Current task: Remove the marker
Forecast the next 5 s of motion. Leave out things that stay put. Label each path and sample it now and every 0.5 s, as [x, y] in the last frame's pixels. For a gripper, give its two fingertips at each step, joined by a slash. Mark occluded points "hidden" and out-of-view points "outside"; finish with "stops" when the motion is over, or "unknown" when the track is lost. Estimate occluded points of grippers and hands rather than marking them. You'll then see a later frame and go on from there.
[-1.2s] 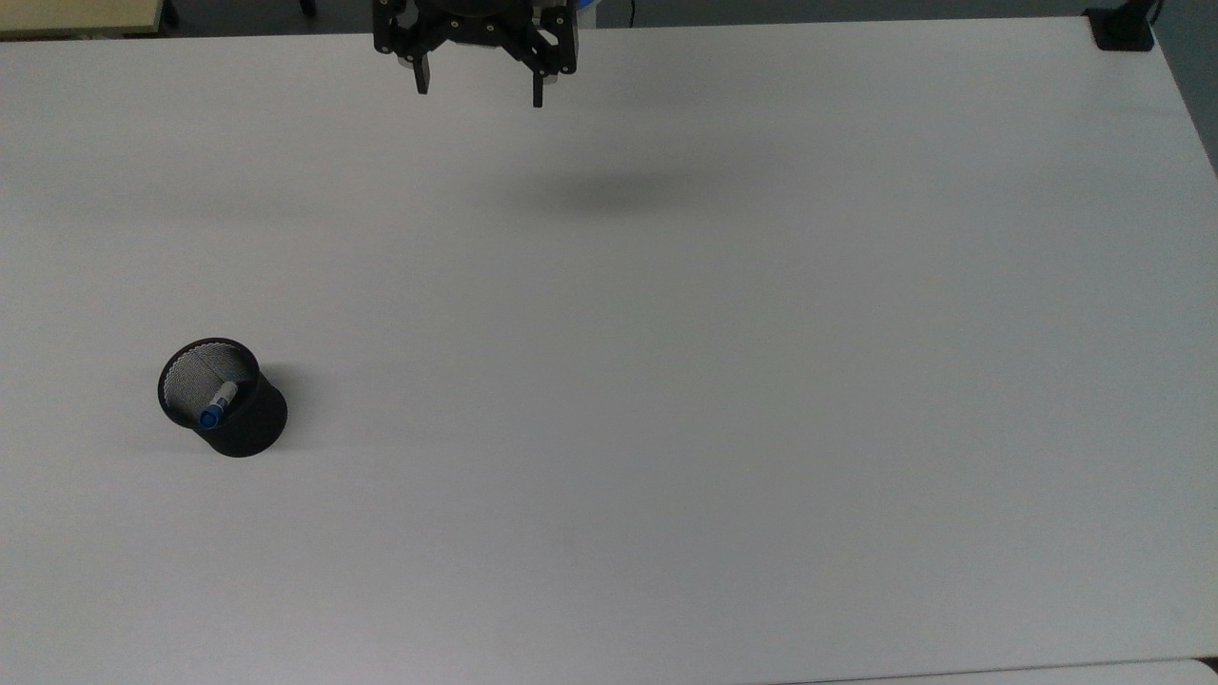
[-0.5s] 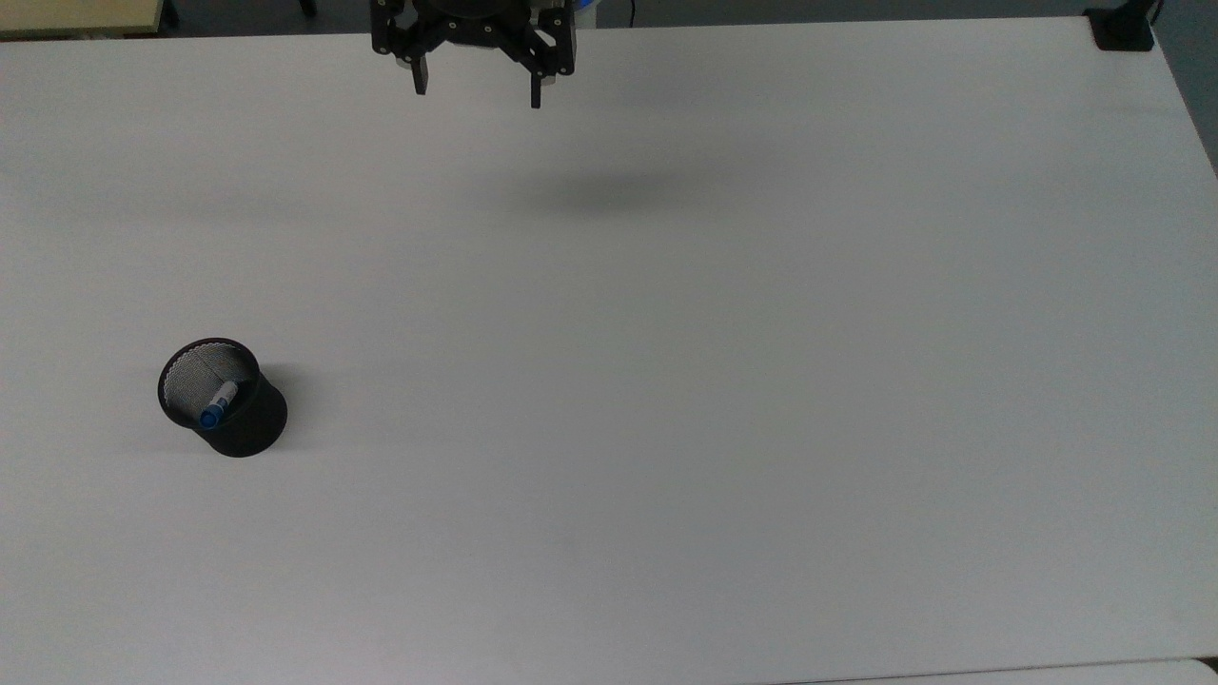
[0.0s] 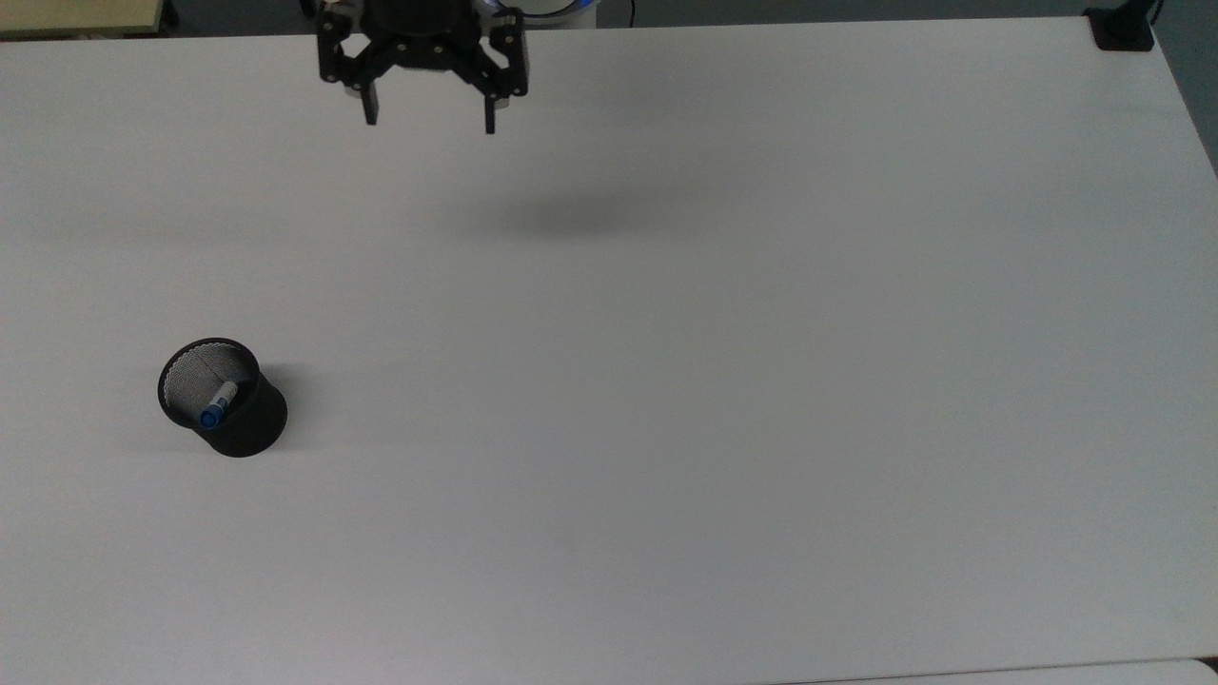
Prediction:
blue and white marker: [225, 398] [225, 398] [225, 398] [224, 398] [220, 400] [214, 401] [178, 369] [270, 328] [426, 320] [468, 334] [472, 346]
gripper: [374, 119]/[482, 127] [253, 233]/[361, 245] [165, 325]/[270, 344] [155, 403]/[241, 420] [185, 423]/[212, 428] [187, 424]/[205, 427] [122, 396]/[143, 401] [194, 335]/[214, 338] [408, 346]/[426, 347] [466, 374]/[483, 375] [463, 372]/[530, 374]

